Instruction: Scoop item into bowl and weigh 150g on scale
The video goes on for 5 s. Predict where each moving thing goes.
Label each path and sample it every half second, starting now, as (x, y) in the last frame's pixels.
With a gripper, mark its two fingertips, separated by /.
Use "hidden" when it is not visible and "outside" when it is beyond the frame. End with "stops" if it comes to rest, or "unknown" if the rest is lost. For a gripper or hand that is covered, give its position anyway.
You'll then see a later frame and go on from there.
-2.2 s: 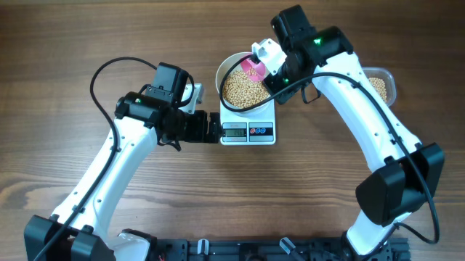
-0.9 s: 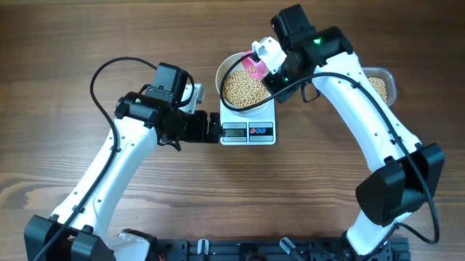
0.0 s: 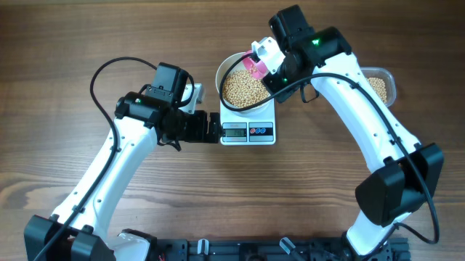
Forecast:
pink measuring scoop: (256, 67) (257, 67) (256, 67) (254, 67) (252, 67) (251, 67) (251, 67) (253, 65) (249, 67) (256, 61) (292, 45)
robot's right gripper: (275, 87)/(275, 87) (276, 87)/(276, 87) (273, 87)/(273, 87) (272, 86)/(272, 86) (270, 87)/(270, 87) (269, 87)/(269, 87) (269, 87)/(270, 87) (273, 84)/(273, 83) (270, 85)/(271, 85) (270, 85)/(271, 84) (314, 67)/(314, 67)

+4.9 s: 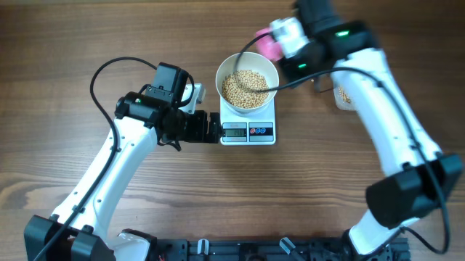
pink measuring scoop: (271, 47) (351, 38) (374, 38) (383, 41) (387, 37) (389, 33) (400, 33) (398, 31) (386, 40) (376, 62) (372, 73)
robot's right gripper: (291, 70)/(291, 70) (361, 66)/(361, 66) (385, 67)/(385, 67) (391, 71)/(392, 71) (394, 66)/(394, 65) (396, 61)/(396, 61) (407, 63)/(407, 63) (403, 61)/(403, 61) (392, 68)/(392, 68) (382, 80)/(382, 80) (376, 100)/(376, 100)

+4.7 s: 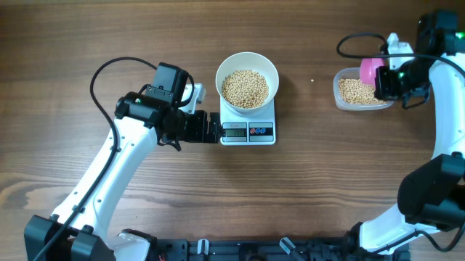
pink measuring scoop: (373, 73) (372, 73) (360, 86) (357, 86) (354, 86) (351, 86) (350, 85) (356, 86) (364, 87) (367, 82) (362, 59)
robot's right gripper: (377, 96)/(377, 96) (375, 96)/(376, 96) (365, 107)/(365, 107) (364, 107)/(365, 107) (362, 107)/(363, 107) (350, 111)/(350, 111) (349, 111)/(349, 111) (357, 109)/(357, 109) (363, 107)/(363, 107) (373, 106)/(373, 106) (365, 87)/(365, 87)

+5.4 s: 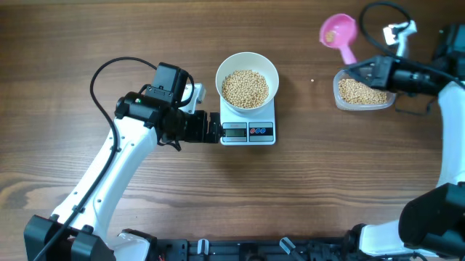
pink measuring scoop: (340, 36) (284, 39) (265, 46) (264, 53) (261, 58) (262, 58) (260, 59) stops
robot's right gripper: (342, 69)/(342, 69) (292, 69)/(292, 69) (281, 77)/(282, 77) (281, 83)/(281, 82) (278, 86)/(278, 86) stops

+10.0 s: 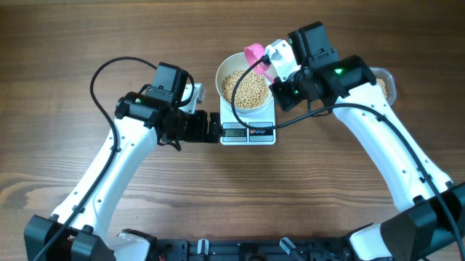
pink measuring scoop: (258, 61) (274, 51) (308, 34) (341, 21) (368, 13) (395, 4) (349, 5) (289, 20) (272, 33) (264, 45) (260, 51)
robot's right gripper: (277, 89)/(277, 88) (290, 80)/(290, 80) (313, 68)/(313, 68) (364, 52)/(364, 53) (386, 43)/(387, 43) (388, 34)/(388, 34) (341, 31)/(341, 31) (297, 54)/(298, 54) (280, 70)/(280, 70) (280, 73)/(281, 73) (280, 79)/(280, 78)

